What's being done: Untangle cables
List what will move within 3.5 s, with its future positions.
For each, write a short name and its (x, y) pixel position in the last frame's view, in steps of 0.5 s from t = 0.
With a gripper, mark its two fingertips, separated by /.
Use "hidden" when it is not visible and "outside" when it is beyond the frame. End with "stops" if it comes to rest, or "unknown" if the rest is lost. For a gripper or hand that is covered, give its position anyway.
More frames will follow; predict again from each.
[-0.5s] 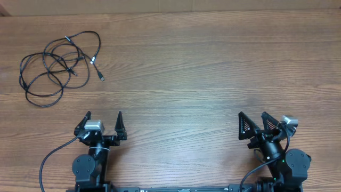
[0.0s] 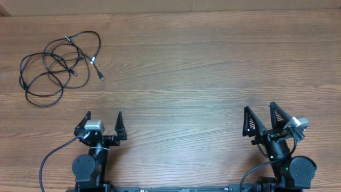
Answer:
robot's right gripper: (248, 108)/(270, 104) (242, 110)/(264, 107) (242, 110)/(264, 107) (240, 112)/(267, 105) stops

